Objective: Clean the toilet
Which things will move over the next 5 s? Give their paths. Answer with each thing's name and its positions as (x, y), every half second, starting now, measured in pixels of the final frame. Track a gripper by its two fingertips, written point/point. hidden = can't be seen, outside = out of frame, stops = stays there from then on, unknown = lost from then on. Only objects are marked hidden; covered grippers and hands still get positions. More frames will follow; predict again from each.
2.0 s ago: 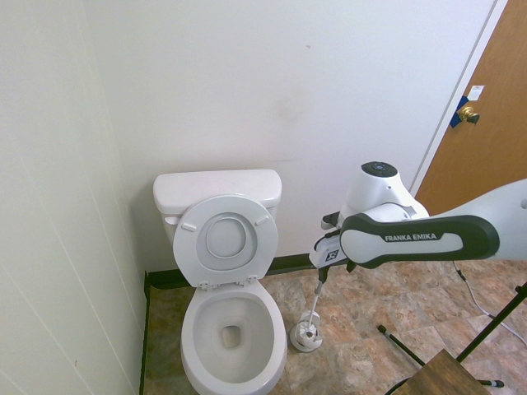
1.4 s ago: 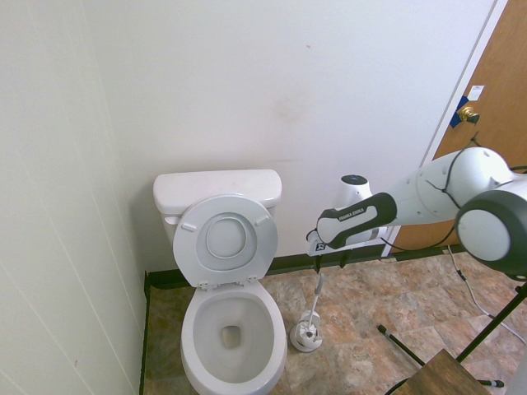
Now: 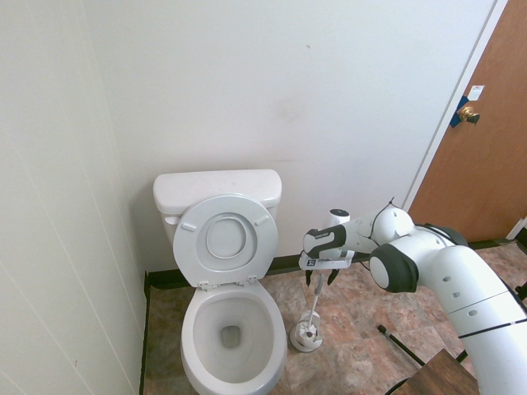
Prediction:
white toilet brush: (313, 310) (313, 310) (313, 310) (314, 309) (317, 310) (317, 302) (313, 283) (309, 264) (287, 266) (249, 286) (223, 300)
Franka robot gripper: (308, 286)/(329, 285) (311, 287)/(329, 285) (313, 287)/(324, 287) (316, 287)/(323, 287) (321, 292)/(327, 290) (322, 285)/(329, 282) (319, 265)/(326, 261) (315, 244)/(323, 240) (291, 247)/(299, 243) (249, 269)/(255, 266) (222, 282)/(227, 280)

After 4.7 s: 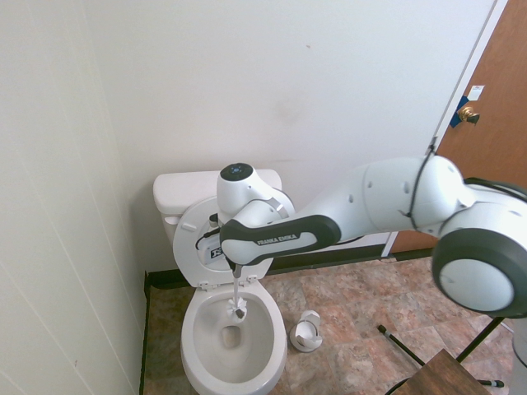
white toilet brush: (236, 292) (218, 304) (218, 309) (219, 317) (227, 325) (246, 322) (256, 302) (236, 295) (233, 297) (259, 280) (302, 259)
Franka robot gripper: (235, 276)/(240, 273) (216, 285)/(222, 283) (214, 289)/(220, 286) (213, 299)/(219, 297) (224, 309)/(230, 306) (249, 304)/(256, 302) (262, 281)/(269, 279) (241, 274)/(247, 272) (234, 278)/(240, 276) (262, 262)/(269, 260) (311, 239)/(319, 237)

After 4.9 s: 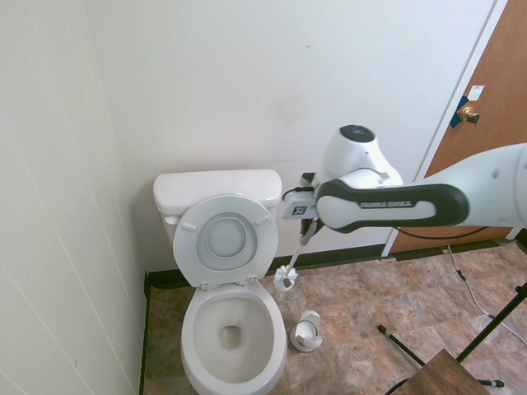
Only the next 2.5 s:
white toilet brush: (295, 257) (323, 265) (323, 278) (320, 291) (320, 299) (317, 304)
Franka robot gripper: (303, 237)/(311, 235) (332, 246)/(340, 245) (330, 259)/(337, 258) (326, 272)/(333, 271) (325, 278)/(332, 278) (322, 282)/(329, 282)

